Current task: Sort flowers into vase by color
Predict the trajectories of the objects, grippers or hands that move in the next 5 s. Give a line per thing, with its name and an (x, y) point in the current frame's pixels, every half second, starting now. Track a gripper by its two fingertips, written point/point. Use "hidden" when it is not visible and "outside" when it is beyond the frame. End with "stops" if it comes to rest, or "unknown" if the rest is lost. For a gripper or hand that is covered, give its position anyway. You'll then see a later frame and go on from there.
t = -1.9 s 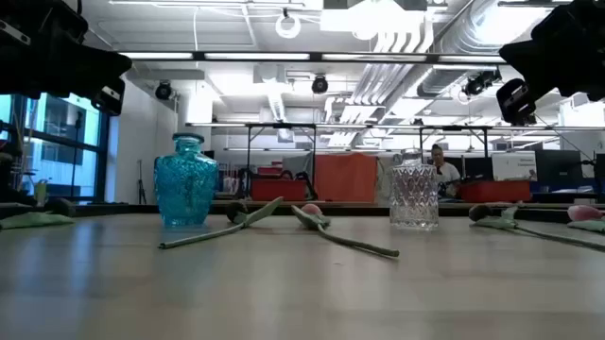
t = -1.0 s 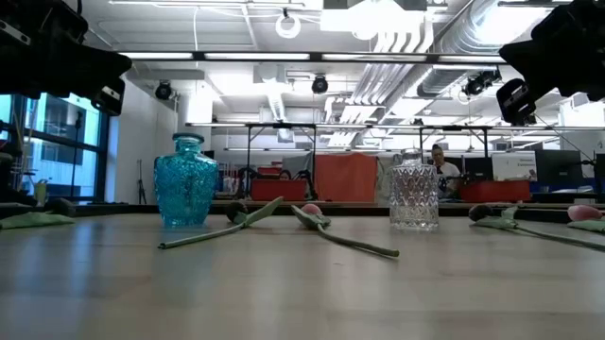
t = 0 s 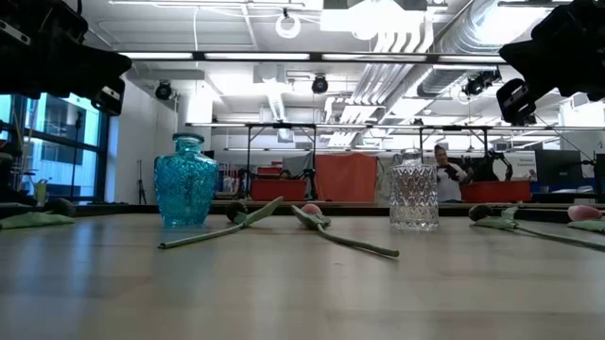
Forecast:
dark purple tulip: (518, 227) (518, 227) (518, 227) (518, 227) (518, 227) (518, 227) (518, 227) (514, 220) (495, 185) (476, 150) (434, 89)
robot's right gripper: (501, 56)/(501, 56) (501, 56)/(501, 56) (501, 56)/(501, 56) (501, 56)/(501, 56) (490, 28)/(489, 29) outside (465, 85)/(471, 93) (502, 206)/(536, 209) (493, 234)/(521, 233) (521, 206)/(523, 206) (407, 47)/(407, 48)

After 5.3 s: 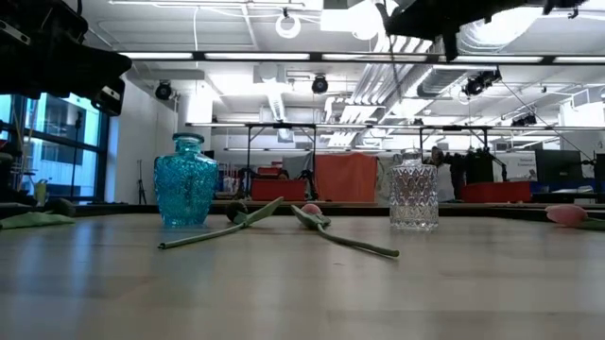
dark purple tulip: (388, 28) (391, 51) (395, 73) (399, 95) (393, 106) stops
robot's left gripper: (129, 64)/(129, 64) (129, 64)/(129, 64) (129, 64)/(129, 64) (129, 64)/(129, 64) (129, 64)/(129, 64) (140, 60)/(140, 60) (151, 36)/(151, 36) (147, 26)/(147, 25) (153, 35)/(153, 35) (180, 24)/(180, 24) (63, 81)/(63, 81)
robot's right gripper: (384, 31)/(384, 31) (396, 35)/(396, 35) (391, 54)/(391, 54) (396, 66)/(399, 73) (453, 94)/(457, 109) (508, 119)/(520, 133) (544, 147)/(564, 153) (552, 170)/(572, 171) (548, 184)/(562, 183) (471, 126)/(487, 132) (459, 117)/(475, 122)

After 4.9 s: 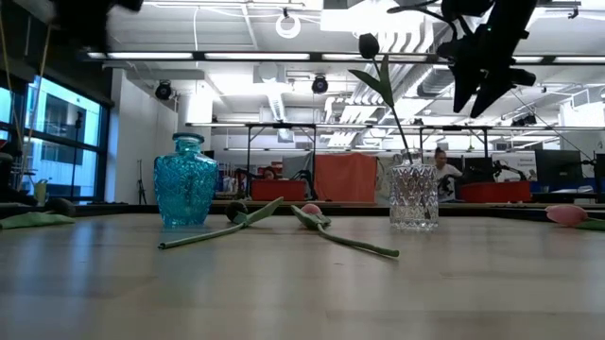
dark purple tulip: (26, 218) (26, 218) (26, 218) (26, 218) (26, 218) (29, 219) (117, 99) (171, 13) (222, 8) (219, 33) (208, 58)
robot's left gripper: (108, 60)/(108, 60) (25, 134)/(32, 133) (22, 171)/(54, 171) outside/(35, 202) outside/(20, 225) (15, 230)/(20, 230) (78, 121)/(78, 121) (172, 14)/(172, 14) outside (222, 31)/(222, 31) (208, 59)/(208, 59)
robot's right gripper: (457, 114)/(473, 119) (458, 122)/(473, 126) (456, 122)/(471, 126) (454, 121)/(470, 125) (452, 120)/(467, 124) (452, 120)/(467, 124) (452, 120)/(467, 124) (449, 119)/(464, 123) (443, 116)/(457, 121) stops

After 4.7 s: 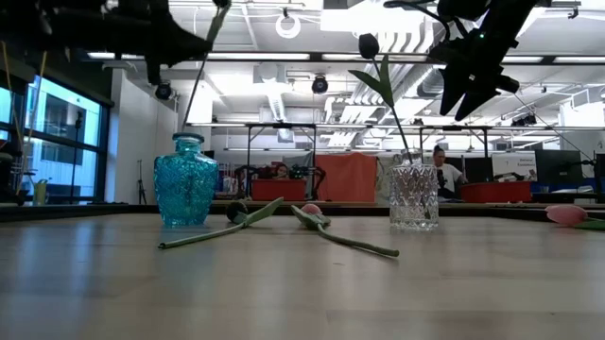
dark purple tulip: (208, 49) (207, 64) (210, 90) (214, 107) stops
dark purple tulip: (234, 225) (234, 225) (234, 225) (234, 225) (234, 225) (234, 225) (234, 225) (234, 225) (234, 225) (240, 168) (248, 73)
robot's left gripper: (211, 48)/(211, 48) (210, 63)/(210, 63) (206, 82)/(208, 74) (202, 43)/(206, 28) (222, 11)/outside (202, 42)/(214, 11) (238, 182)/(262, 169) (231, 194)/(256, 184) (231, 225)/(256, 218) (243, 223)/(244, 223) (256, 158)/(256, 158)
robot's right gripper: (443, 116)/(457, 121) (442, 115)/(456, 121) (441, 115)/(456, 120) (435, 101)/(447, 109) (456, 75)/(465, 85) (445, 74)/(453, 86) (442, 63)/(452, 79) (443, 67)/(451, 81) stops

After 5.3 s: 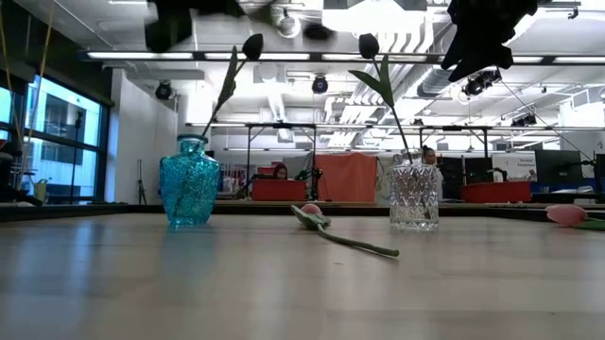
dark purple tulip: (253, 16) hidden (194, 8) (195, 21) (210, 36) (213, 69) (213, 115) stops
robot's left gripper: (244, 25)/(244, 25) outside outside (197, 9)/(197, 9) (212, 25)/(212, 25) (220, 54)/(220, 53) (210, 71)/(212, 63) (181, 19)/(180, 2) outside outside outside
robot's right gripper: (444, 71)/(451, 82) (441, 69)/(449, 81) (441, 70)/(450, 82) (438, 70)/(449, 82) (437, 70)/(448, 82) (437, 70)/(448, 81) (434, 66)/(444, 78) (450, 55)/(458, 71) (473, 44)/(477, 67) (455, 38)/(454, 63) (393, 80)/(403, 89)

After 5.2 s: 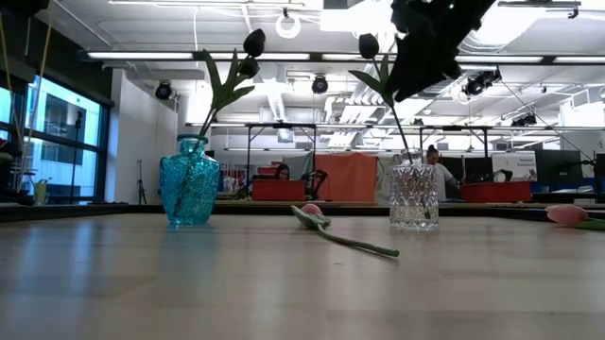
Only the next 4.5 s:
dark purple tulip: (391, 106) (375, 68) (358, 30) (321, 9) (292, 5) (267, 4) (268, 4) (252, 8) (227, 23) (203, 37)
robot's left gripper: outside outside outside outside outside outside outside outside outside (203, 30)/(203, 30)
robot's right gripper: (386, 96)/(396, 102) (382, 92)/(384, 93) outside outside outside outside outside outside outside outside

